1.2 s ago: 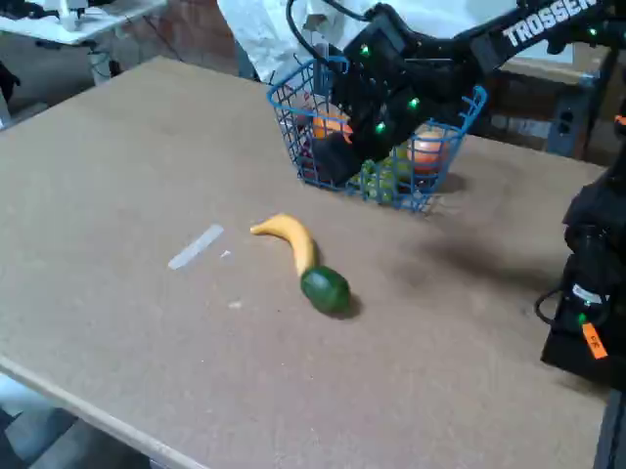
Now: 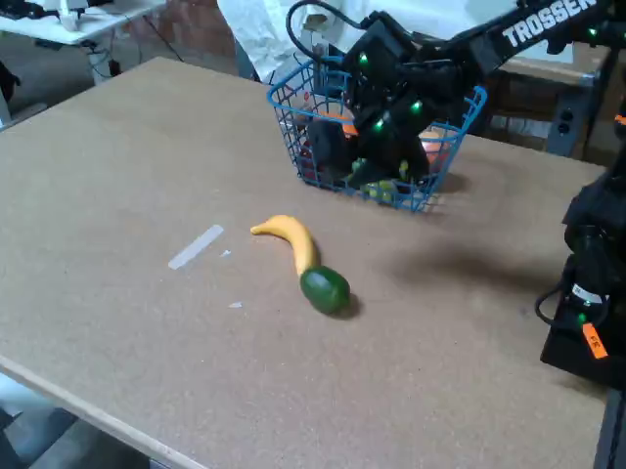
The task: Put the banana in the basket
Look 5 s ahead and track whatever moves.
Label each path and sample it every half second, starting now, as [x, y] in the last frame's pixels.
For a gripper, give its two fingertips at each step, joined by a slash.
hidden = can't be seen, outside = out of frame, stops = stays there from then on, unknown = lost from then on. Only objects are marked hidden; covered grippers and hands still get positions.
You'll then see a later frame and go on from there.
yellow banana: [295, 234] [295, 234] [295, 234] [295, 234] [295, 235] [300, 234] [309, 232] [299, 204] [272, 134] [271, 68] [355, 38]
gripper: [328, 182]/[342, 183] [316, 184]/[352, 194] [306, 209]/[352, 221] [286, 227]/[331, 235] [281, 238]/[326, 241] [293, 240]/[328, 241] [310, 242]/[314, 243] [294, 230]/[297, 230] [242, 160]/[245, 160] [269, 64]/[273, 64] [363, 40]/[366, 40]

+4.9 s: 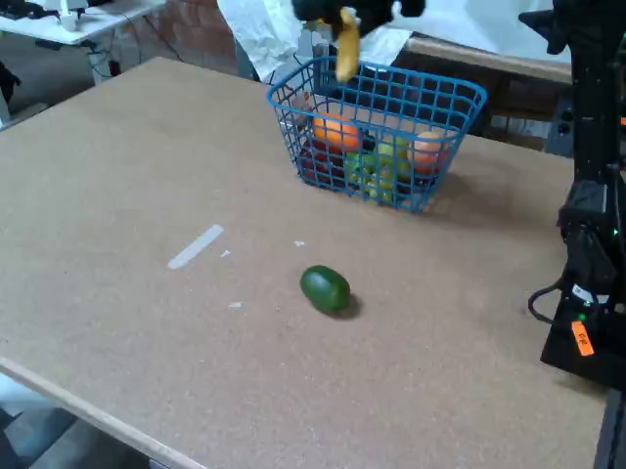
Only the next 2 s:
yellow banana: [344, 32] [384, 52] [382, 79] [375, 138] [376, 144]
gripper: [345, 40]/[349, 40] [389, 60]/[393, 60] [388, 74]/[392, 74] [382, 73]/[398, 76] [381, 54]/[398, 58]

